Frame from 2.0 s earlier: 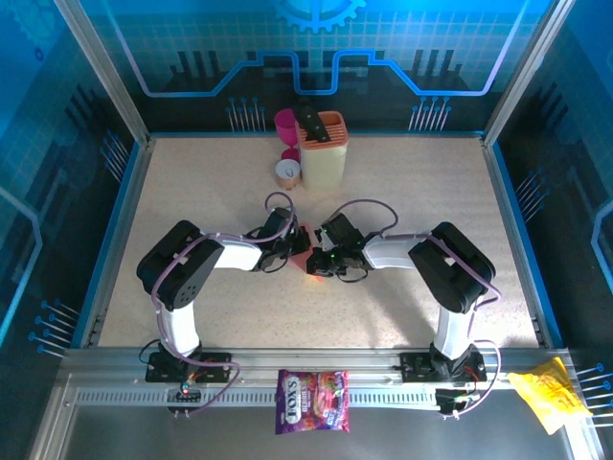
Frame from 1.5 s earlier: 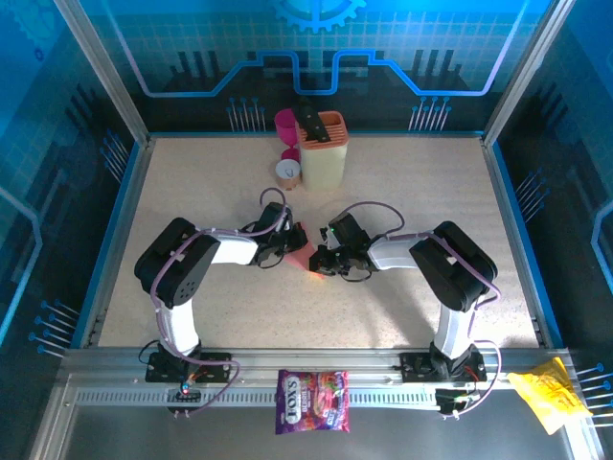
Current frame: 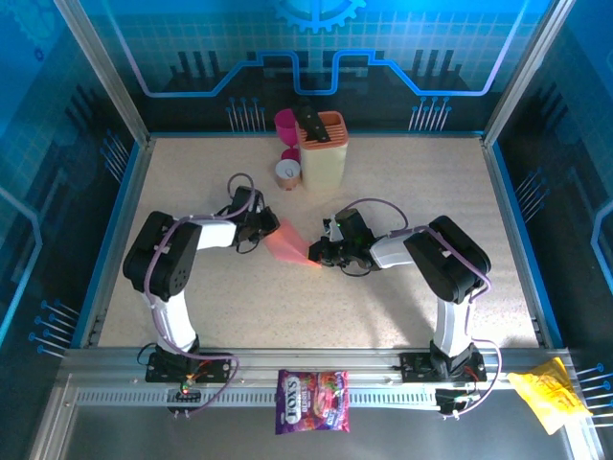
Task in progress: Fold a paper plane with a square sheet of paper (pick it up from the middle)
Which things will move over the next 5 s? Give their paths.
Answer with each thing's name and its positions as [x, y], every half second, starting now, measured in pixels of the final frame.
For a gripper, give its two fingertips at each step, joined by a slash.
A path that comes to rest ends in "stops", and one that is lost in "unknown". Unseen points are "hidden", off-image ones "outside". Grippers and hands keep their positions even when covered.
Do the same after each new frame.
pink folded paper: [289, 243] [290, 243] [294, 245] [298, 245] [300, 243] stops
robot's left gripper: [272, 225]/[275, 223] [268, 226]/[275, 222] [284, 237]/[290, 233] [289, 237]/[294, 234] [292, 235]/[295, 234] stops
robot's right gripper: [311, 261]/[311, 261] [311, 261]/[311, 261] [311, 261]/[311, 261] [327, 267]/[331, 268] [341, 278]/[349, 280] [337, 276]/[344, 279] [332, 274]/[340, 277] [319, 259]/[330, 264] [322, 260]/[333, 265] [318, 263]/[325, 266] [316, 261]/[325, 265]

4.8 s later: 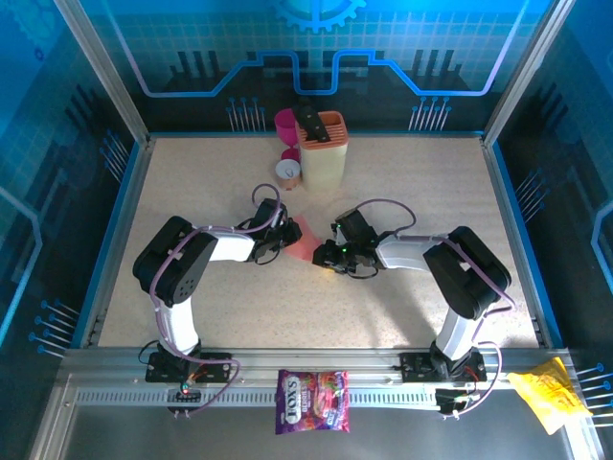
pink folded paper: [303, 241] [303, 241] [303, 241] [308, 235] [340, 213] [364, 208] [332, 245] [326, 252] stops
robot's left gripper: [295, 234]/[297, 233] [295, 234]/[297, 233] [295, 234]/[297, 233] [294, 234]/[297, 233] [265, 208]/[273, 202] [246, 233]/[257, 224] [239, 232]/[250, 222] [261, 241]/[273, 233] [319, 264]/[333, 259] [324, 258]/[337, 252] [322, 257]/[335, 252]
robot's right gripper: [315, 262]/[323, 266] [319, 261]/[327, 265] [323, 261]/[327, 264] [325, 262]/[325, 262] [351, 216]/[351, 216] [391, 244]/[391, 244] [321, 283]/[332, 272] [356, 245]/[377, 244] [362, 255]/[379, 260] [357, 260]/[372, 267] [352, 261]/[363, 266]

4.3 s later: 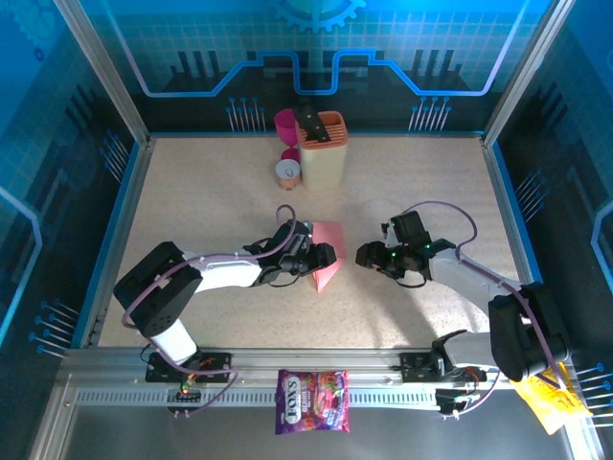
robot's left gripper: [320, 262]/[334, 257] [325, 256]/[338, 251] [316, 256]/[329, 250] [315, 259]/[327, 253] [313, 257]/[325, 252] [305, 249]/[318, 246] [311, 276]/[325, 280] [312, 282]/[326, 292] [315, 275]/[327, 283] [315, 274]/[329, 283] [320, 276]/[326, 279]
robot's right gripper: [358, 260]/[373, 266] [355, 259]/[367, 265] [345, 261]/[354, 266] [333, 252]/[341, 257] [335, 258]/[335, 258] [340, 272]/[340, 272] stops

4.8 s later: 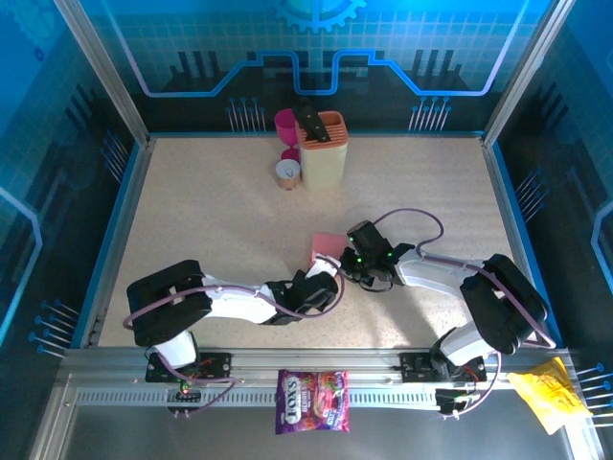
robot's left gripper: [319, 276]/[326, 280] [307, 279]/[319, 287] [306, 280]/[320, 291] [315, 273]/[326, 281] [314, 274]/[322, 280] [311, 273]/[323, 281] [309, 271]/[322, 279] [310, 272]/[318, 277] [313, 274]/[313, 274] [315, 282]/[315, 282] [313, 286]/[314, 286]
robot's right gripper: [338, 271]/[338, 271] [336, 269]/[336, 269] [332, 263]/[332, 263] [332, 263]/[332, 263] [333, 265]/[333, 265] [333, 265]/[333, 265] [332, 263]/[332, 263] [332, 263]/[332, 263] [340, 255]/[350, 262] [355, 243]/[366, 249] [326, 237]/[332, 238]

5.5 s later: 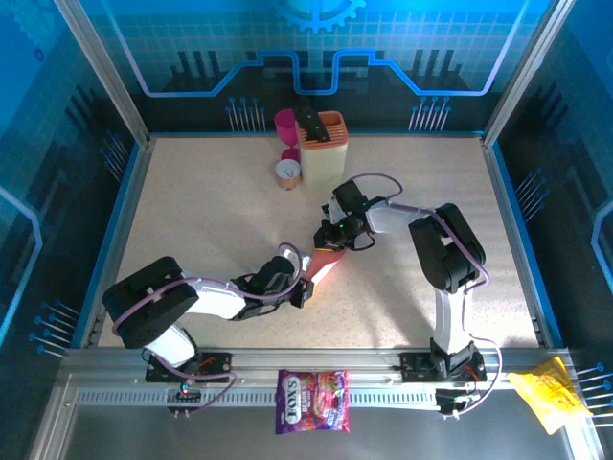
robot's right gripper: [315, 248]/[318, 249] [316, 251]/[318, 251] [315, 249]/[317, 250] [318, 220]/[322, 221] [319, 274]/[319, 274] [313, 271]/[313, 271] [320, 270]/[320, 271] [317, 268]/[317, 268] [317, 264]/[317, 264] [316, 268]/[316, 268] [316, 270]/[316, 270]

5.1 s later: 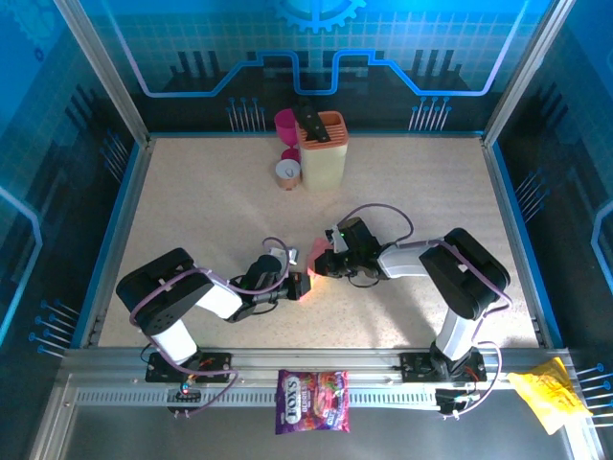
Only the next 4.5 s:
robot's left gripper: [310, 280]/[311, 280] [310, 280]/[311, 280] [310, 280]/[311, 280] [299, 274]/[304, 274] [311, 283]/[311, 283] [317, 283]/[317, 283] [313, 283]/[313, 283] [309, 287]/[310, 287] [303, 297]/[304, 297] [301, 293]/[301, 293]

